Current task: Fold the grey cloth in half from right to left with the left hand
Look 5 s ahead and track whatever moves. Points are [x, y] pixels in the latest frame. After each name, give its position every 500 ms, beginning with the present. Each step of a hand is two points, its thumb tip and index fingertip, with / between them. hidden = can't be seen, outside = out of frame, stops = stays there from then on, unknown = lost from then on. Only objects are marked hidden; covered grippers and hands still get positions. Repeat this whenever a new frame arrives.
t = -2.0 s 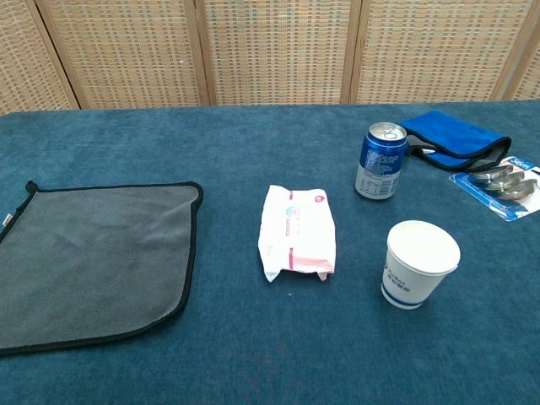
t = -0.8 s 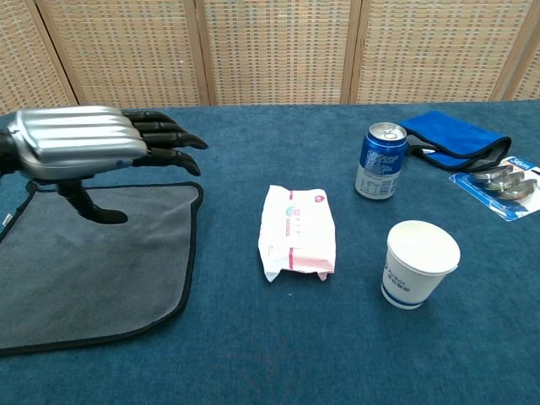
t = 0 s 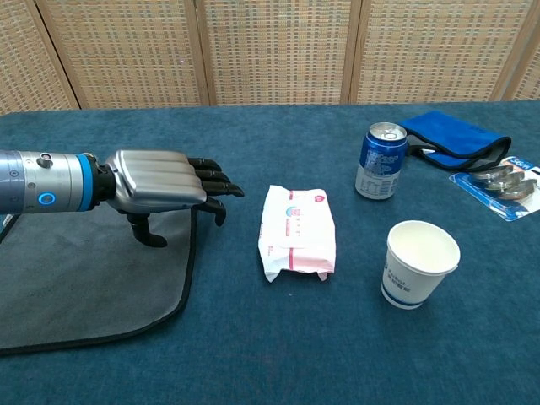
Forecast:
grey and green cloth: [94, 262] [94, 262] [94, 262] [94, 262] [92, 262] [90, 262] [82, 262] [65, 260] [52, 258] [48, 258] [46, 256]
five-fingered robot hand: [165, 243]/[219, 224] [168, 248]/[218, 231] [166, 248]/[200, 236] [171, 244]/[189, 236] [175, 240]/[186, 236] [170, 238]/[179, 233] [139, 232]/[147, 227] [67, 238]/[75, 232] [17, 245]/[28, 241] [2, 248]/[11, 244] [0, 248]/[3, 243]

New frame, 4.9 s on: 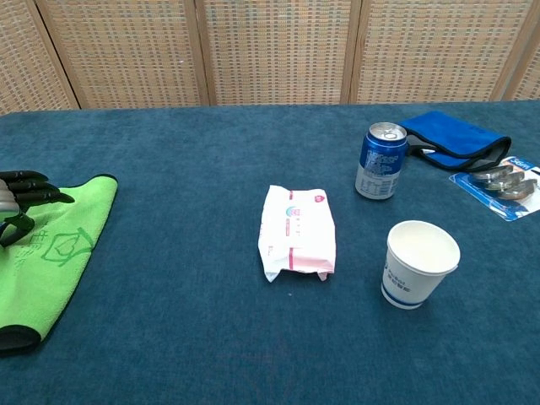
five-fingered robot hand: [0, 248]/[3, 243] [0, 249]/[0, 244] [0, 234]/[48, 205] [0, 253]/[38, 221] [0, 269]/[34, 237] [0, 280]/[35, 248] [0, 284]/[41, 252] [0, 285]/[44, 253] [0, 287]/[44, 255] [0, 291]/[38, 260] [0, 289]/[21, 259]

